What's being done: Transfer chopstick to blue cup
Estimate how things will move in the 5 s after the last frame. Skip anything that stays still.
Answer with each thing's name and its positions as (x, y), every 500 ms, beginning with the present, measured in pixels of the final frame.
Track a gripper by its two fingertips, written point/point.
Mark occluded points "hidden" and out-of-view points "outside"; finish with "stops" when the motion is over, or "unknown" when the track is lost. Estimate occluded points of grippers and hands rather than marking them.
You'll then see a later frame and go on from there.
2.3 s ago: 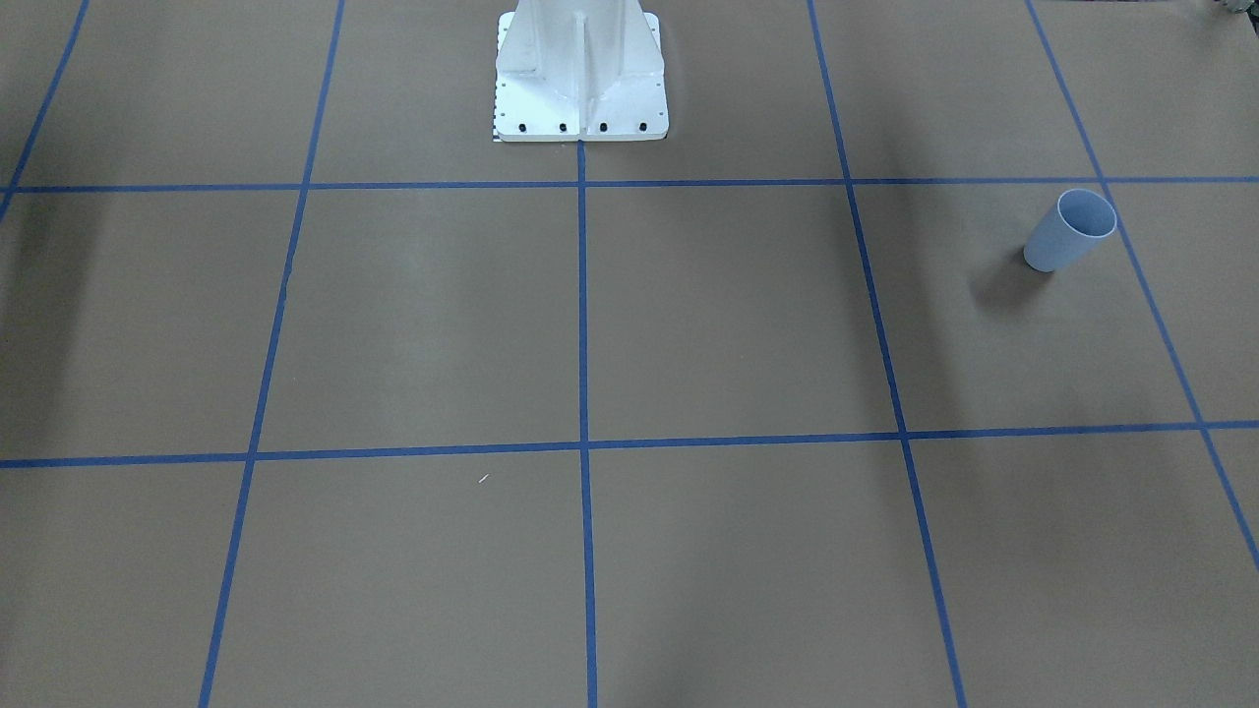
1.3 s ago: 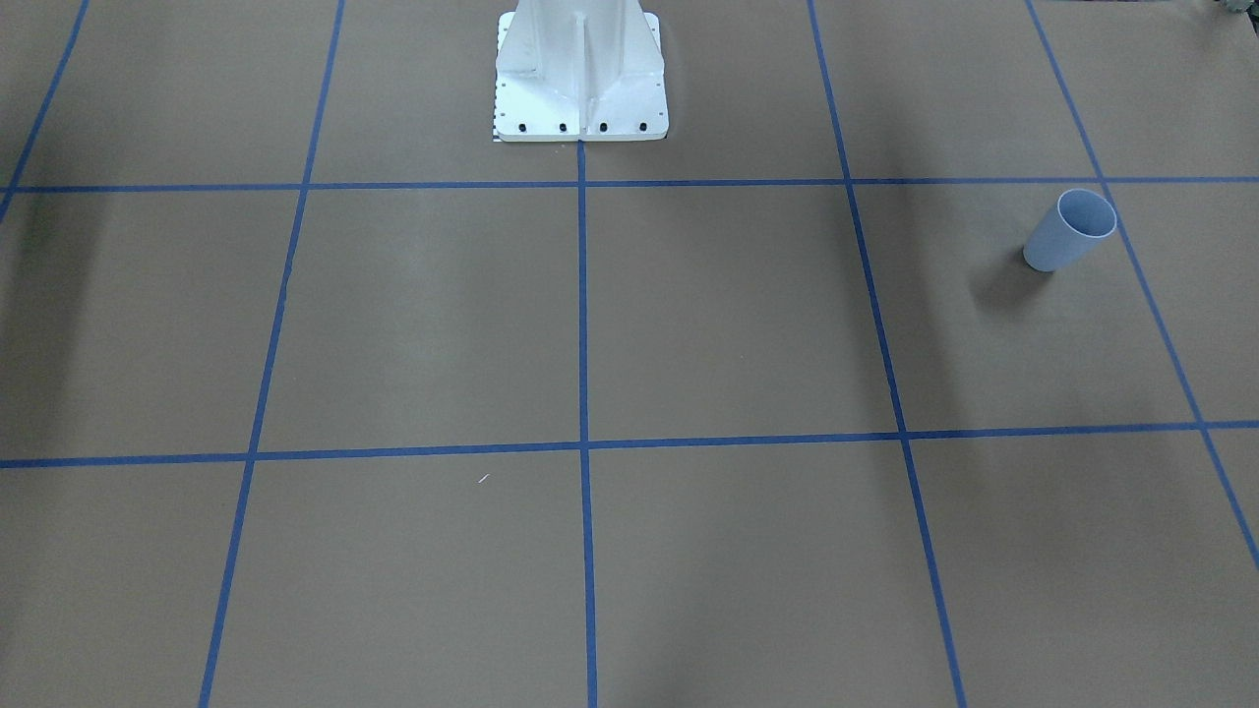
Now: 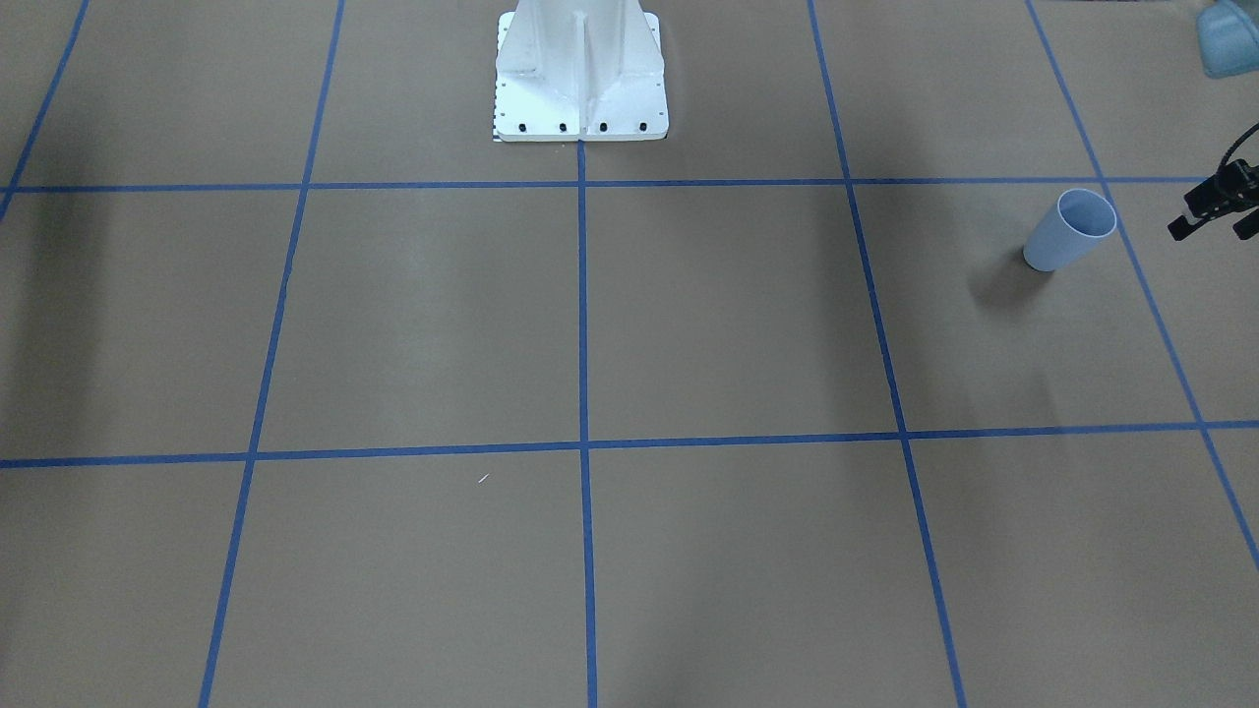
blue cup: (1068, 230) (1068, 230) (1068, 230) (1068, 230) (1066, 231) (996, 257) (926, 283) (842, 313) (695, 354) (613, 377) (598, 378)
robot's left gripper: (1231, 236)/(1171, 235) (1177, 218)/(1119, 216) (1155, 217)/(1097, 215) (1134, 219)/(1078, 215) (1113, 223)/(1073, 219) (1088, 222)/(1085, 222) (1050, 258)/(1047, 258) (863, 297)/(859, 298) (693, 342)/(689, 343) (633, 365)/(630, 366) (619, 362)/(616, 363)

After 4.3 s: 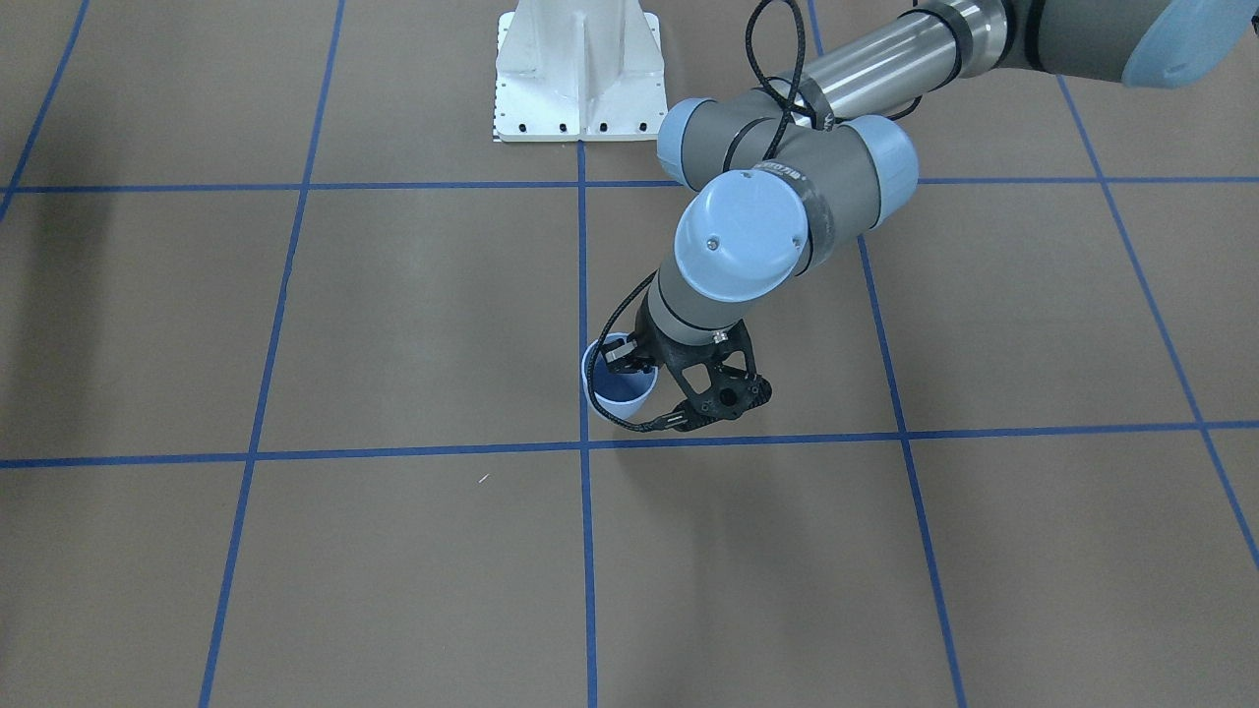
blue cup: (620, 376) (605, 377) (590, 379) stops
robot's left gripper: (651, 362)/(647, 363) (624, 362)/(620, 363) (616, 365)/(612, 366) (638, 361)/(581, 374) (679, 341)/(604, 360) (706, 320)/(631, 338) (717, 315)/(644, 332) (723, 316)/(649, 333) stops

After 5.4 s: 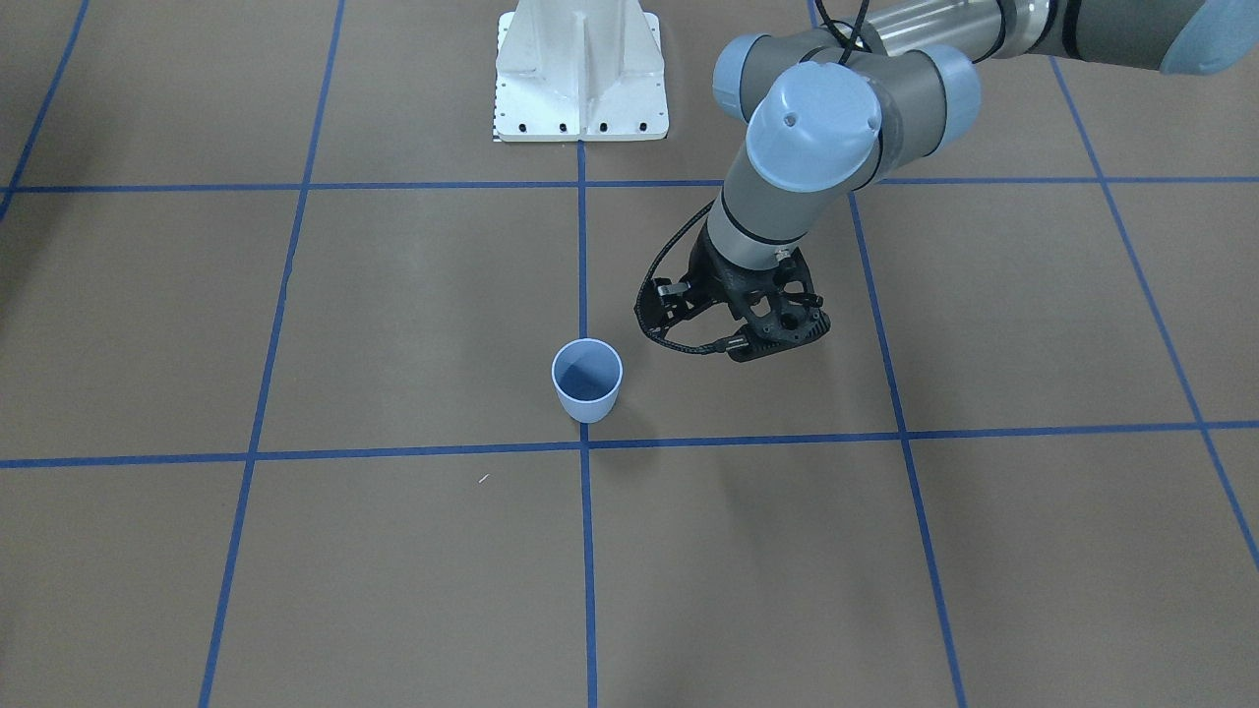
pink chopstick: hidden hidden hidden hidden hidden hidden (234, 323) (386, 328) (533, 345) (568, 357) (600, 368)
robot's left gripper: (730, 314)/(658, 333) (729, 311)/(656, 329) (730, 311)/(658, 329) (730, 311)/(659, 330) (739, 313)/(668, 332) (781, 332)/(707, 351) (929, 366)/(851, 380) (1090, 352)/(1011, 355) (1133, 338)/(1055, 340) stops
robot's right gripper: outside outside outside outside outside outside (104, 342)/(92, 346) (397, 340)/(386, 344) (549, 362)/(539, 365) (612, 377)/(602, 381) (613, 376)/(604, 380)

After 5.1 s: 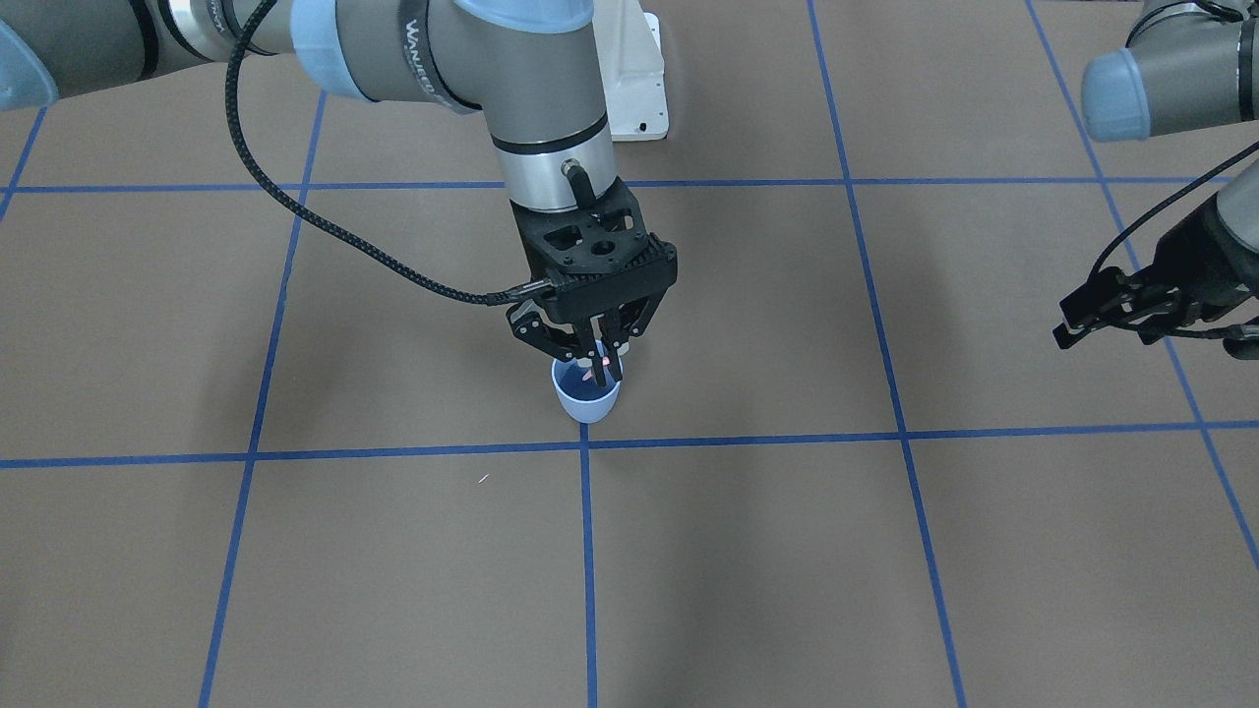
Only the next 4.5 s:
pink chopstick: (600, 370) (595, 383) (590, 396) stops
robot's left gripper: (1139, 338)/(1061, 341) (1139, 340)/(1062, 343) (1144, 341)/(1067, 345) (1170, 332)/(1093, 337) outside/(1189, 316) outside outside stops
robot's right gripper: (612, 377)/(603, 381) (603, 385)/(586, 392) (607, 334)/(537, 368) (433, 295)/(340, 336) (159, 319)/(59, 327) outside outside outside stops

